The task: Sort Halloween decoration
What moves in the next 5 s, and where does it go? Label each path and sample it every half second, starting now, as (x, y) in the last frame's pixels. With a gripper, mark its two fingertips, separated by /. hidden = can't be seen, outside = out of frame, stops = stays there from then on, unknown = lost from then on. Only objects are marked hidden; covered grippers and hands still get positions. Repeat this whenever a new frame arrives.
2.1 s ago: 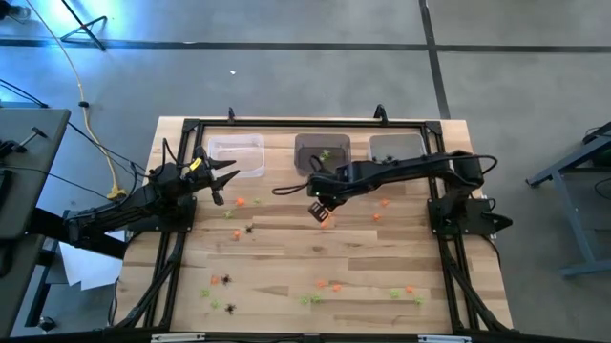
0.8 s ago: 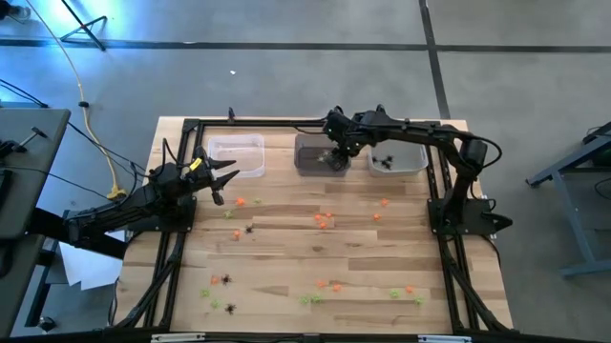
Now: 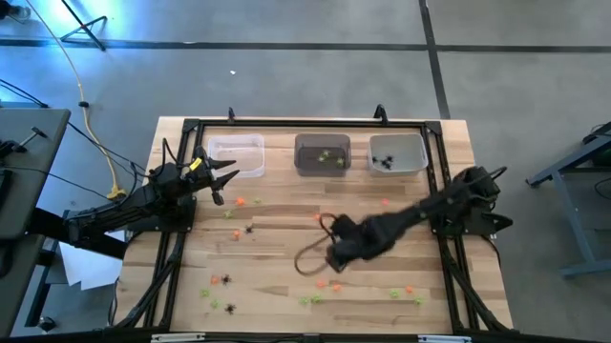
robot's right gripper: (340, 247)/(347, 240) (369, 290)/(379, 287) (388, 297)/(398, 295) (389, 297)/(399, 295) (386, 296)/(394, 294) (388, 297)/(388, 297) (388, 292)/(388, 292) (367, 255)/(367, 255) (340, 197)/(340, 197) (338, 159)/(338, 159) (338, 162)/(339, 162)

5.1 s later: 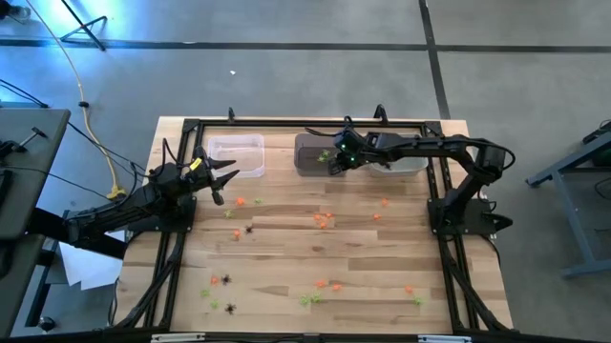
robot's right gripper: (338, 162)/(338, 162) (332, 162)/(338, 159) (336, 195)/(343, 191) (330, 282)/(336, 278) (317, 303)/(323, 298) (315, 300)/(322, 295) (318, 298)/(323, 294) (324, 295)/(325, 294) (325, 294)/(325, 294) (323, 290)/(323, 290) (319, 216)/(319, 216)

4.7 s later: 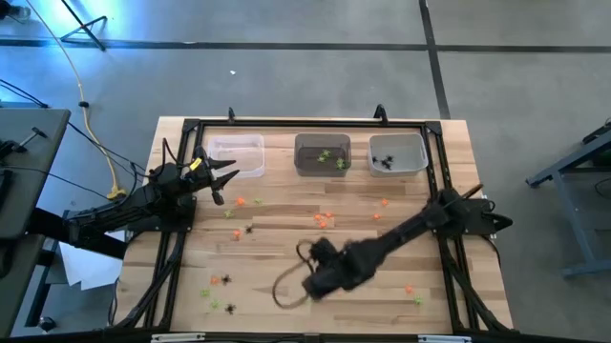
robot's right gripper: (322, 267)/(322, 267) (320, 183)/(320, 183) (326, 149)/(326, 149) (322, 152)/(330, 147) (308, 208)/(316, 202) (306, 292)/(313, 286) (303, 304)/(310, 297) (304, 300)/(310, 294) (308, 294)/(308, 294) (314, 281)/(315, 280) (313, 272)/(314, 271)

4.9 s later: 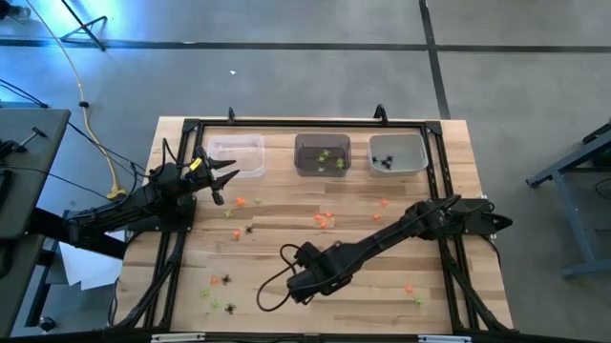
robot's right gripper: (316, 272)/(317, 271) (291, 260)/(294, 256) (290, 262)/(296, 253) (291, 261)/(297, 254) (296, 258)/(296, 257) (295, 257)/(295, 257) (296, 262)/(296, 262) (297, 268)/(297, 267) (299, 243)/(299, 243) (314, 186)/(314, 186) (326, 146)/(326, 146)

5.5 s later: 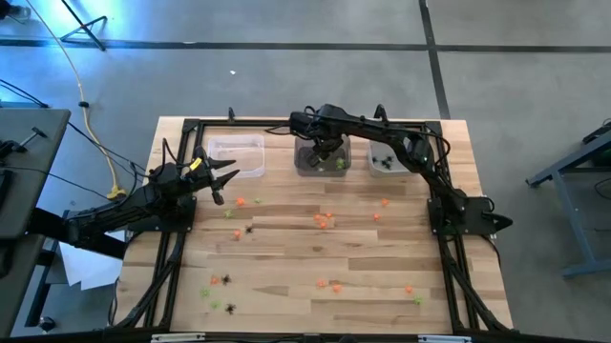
robot's right gripper: (327, 154)/(331, 150) (326, 154)/(332, 150) (325, 220)/(331, 216) (371, 289)/(379, 288) (407, 298)/(415, 299) (415, 296)/(423, 296) (415, 301)/(422, 300) (415, 300)/(416, 300) (416, 301)/(416, 301) (409, 296)/(409, 296) (366, 254)/(366, 254)

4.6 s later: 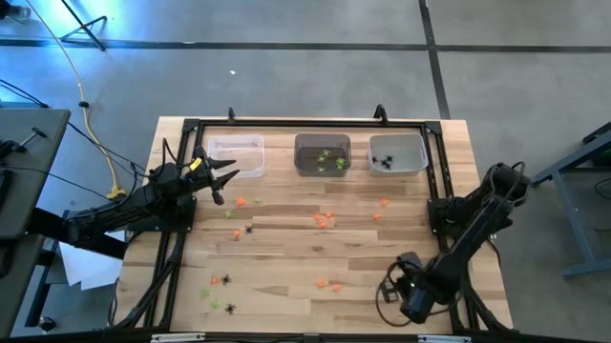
robot's right gripper: (400, 289)/(400, 289) (359, 243)/(359, 243) (331, 186)/(331, 186) (337, 162)/(337, 162) (333, 157)/(333, 157) (329, 161)/(330, 160) (328, 164)/(332, 161) (337, 203)/(342, 200) (361, 266)/(366, 266) (349, 290)/(354, 289) (335, 283)/(340, 281)

